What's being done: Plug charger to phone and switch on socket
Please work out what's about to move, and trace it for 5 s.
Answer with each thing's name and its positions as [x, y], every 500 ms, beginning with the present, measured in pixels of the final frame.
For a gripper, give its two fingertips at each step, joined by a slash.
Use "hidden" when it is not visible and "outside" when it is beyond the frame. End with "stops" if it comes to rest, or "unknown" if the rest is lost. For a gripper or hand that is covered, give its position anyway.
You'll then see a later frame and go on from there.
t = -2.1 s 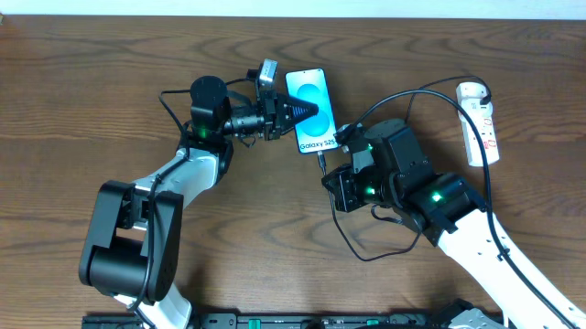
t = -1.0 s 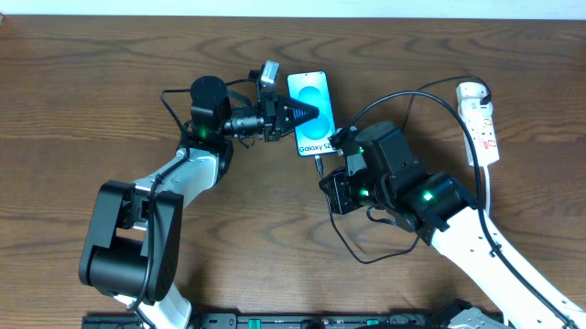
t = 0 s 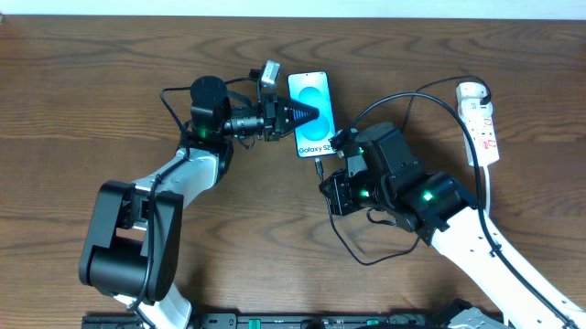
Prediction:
robot's right gripper: [322, 187]/[322, 187] [324, 189]/[324, 189] [323, 189]/[323, 189] [323, 187]/[323, 187] [322, 187]/[322, 187] [323, 188]/[323, 188] [322, 187]/[322, 187] [323, 184]/[323, 184] [323, 174]/[323, 174] [321, 183]/[321, 183] [321, 185]/[321, 185]

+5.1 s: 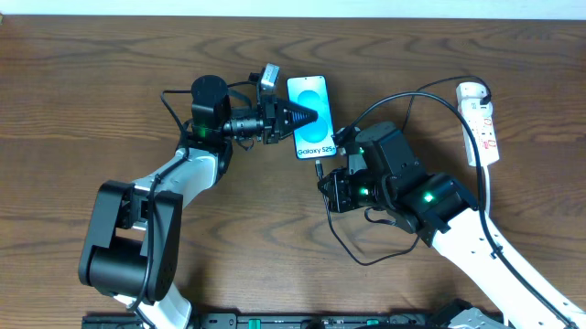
Galaxy smartphone with blue screen: [312, 117] [312, 117] [312, 117] [312, 117] [312, 117] [310, 115] [310, 115] [307, 114] [248, 95] [227, 93] [226, 94]
robot's left gripper: [316, 115]/[316, 115] [316, 115]/[316, 115] [316, 115]/[316, 115] [316, 115]/[316, 115] [316, 115]/[316, 115] [315, 113]/[315, 112] [314, 113]/[315, 112] [314, 114]/[314, 114] [251, 89]/[251, 89] [229, 91]/[229, 90] [229, 91]/[229, 91]
robot's right gripper: [321, 185]/[321, 185] [319, 182]/[319, 182] [320, 183]/[320, 183] [319, 183]/[319, 183] [320, 182]/[320, 182] [320, 174]/[320, 174] [315, 166]/[315, 166] [336, 193]/[336, 193] [340, 188]/[358, 187] [311, 188]/[328, 185] [313, 191]/[321, 189]

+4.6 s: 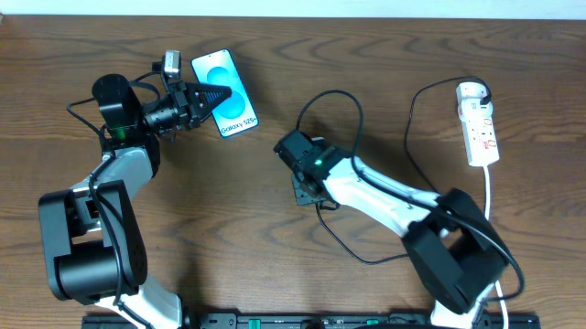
Galaxy smartphone with blue screen: [225, 93] [226, 95] [227, 96] [240, 97] [266, 99] [293, 101] stops
robot's left gripper: [229, 91]/[229, 90] [229, 91]/[229, 91] [231, 95]/[231, 94] [254, 97]/[254, 96] [291, 96]/[292, 96] [297, 98]/[298, 97] stops
robot's right gripper: [311, 187]/[326, 184] [314, 190]/[320, 188] [321, 186]/[321, 186] [334, 165]/[334, 165] [327, 201]/[327, 201] [312, 187]/[312, 187] [311, 176]/[311, 176] [313, 173]/[313, 173] [312, 172]/[312, 172] stops

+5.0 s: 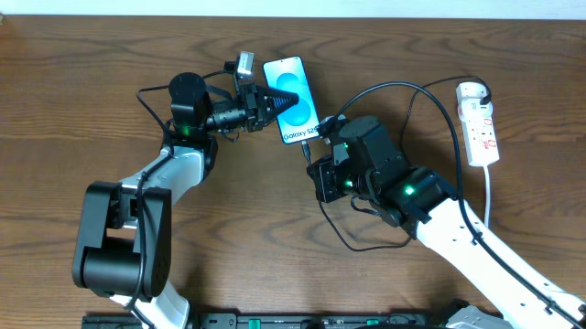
Galaxy smartphone with blue screen: [292, 100] [292, 100] [293, 101] [293, 102] [293, 102] [293, 101] [289, 97] [285, 92] [287, 89] [311, 93] [336, 98]
black charging cable: [392, 168] [392, 168] [392, 169] [392, 169] [392, 169] [392, 168] [391, 166] [390, 164] [391, 163] [401, 167] [411, 170]
robot's left gripper: [297, 98]/[297, 97] [297, 98]/[297, 97] [297, 98]/[297, 98] [298, 100]/[298, 99] [298, 100]/[298, 100] [297, 100]/[298, 99] [297, 100]/[297, 99] [289, 91]/[290, 90] [290, 93]/[291, 93] [305, 109]/[305, 110] [353, 98]/[353, 98]
robot's right gripper: [310, 169]/[310, 169] [309, 169]/[309, 169] [309, 172]/[309, 172] [309, 172]/[309, 172] [309, 172]/[309, 172] [309, 168]/[309, 168] [307, 157]/[307, 157] [299, 147]/[299, 147] [303, 142]/[305, 141] [360, 140]/[380, 135] [514, 198]/[553, 202]

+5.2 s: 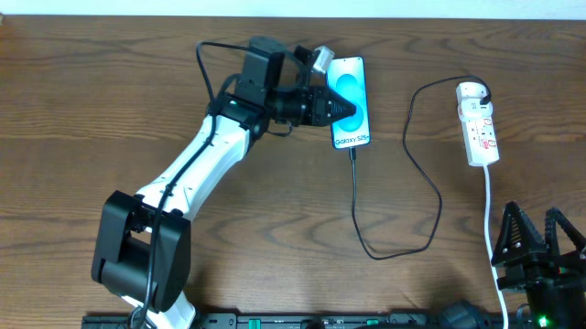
Galaxy smartphone with blue screen: [348, 102] [356, 113] [354, 122] [345, 129] stops
robot's left gripper: [354, 108]/[355, 108] [362, 108]/[363, 108] [360, 133]/[361, 133] [349, 134]/[350, 134] [342, 139]/[349, 137] [338, 138]/[355, 135] [332, 133]/[360, 129] [320, 126]/[350, 125] [209, 125]/[241, 108] [144, 156]/[188, 140] [139, 195]/[191, 196]
robot's right gripper: [511, 204]/[549, 210] [498, 197]/[535, 205] [487, 190]/[524, 199] [463, 156]/[499, 165] [434, 153]/[469, 160] [431, 158]/[469, 165] [428, 158]/[472, 166] [418, 161]/[474, 170] [406, 163]/[461, 171] [379, 161]/[425, 174] [450, 160]/[479, 176]

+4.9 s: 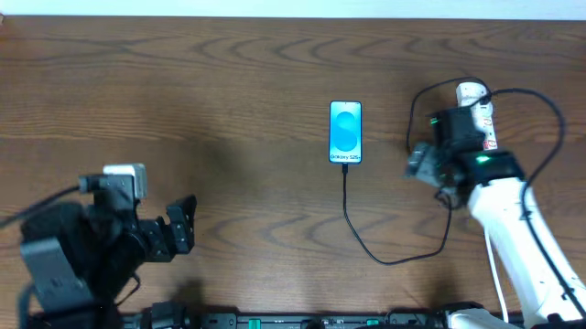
robot's left gripper: [141, 196]/[193, 197] [147, 202]/[193, 198] [153, 207]/[197, 202] [141, 204]/[190, 202] [137, 207]/[188, 206] [142, 212]/[196, 217] [142, 213]/[196, 218] [141, 215]/[195, 220] [144, 231]/[197, 236] [151, 247]/[202, 252] [161, 247]/[210, 256]
robot's right gripper: [423, 160]/[466, 179] [523, 150]/[523, 150] [529, 111]/[529, 111] [511, 111]/[511, 111] [502, 110]/[502, 110] [498, 110]/[498, 110] [493, 114]/[493, 114] [539, 84]/[539, 84] outside outside outside

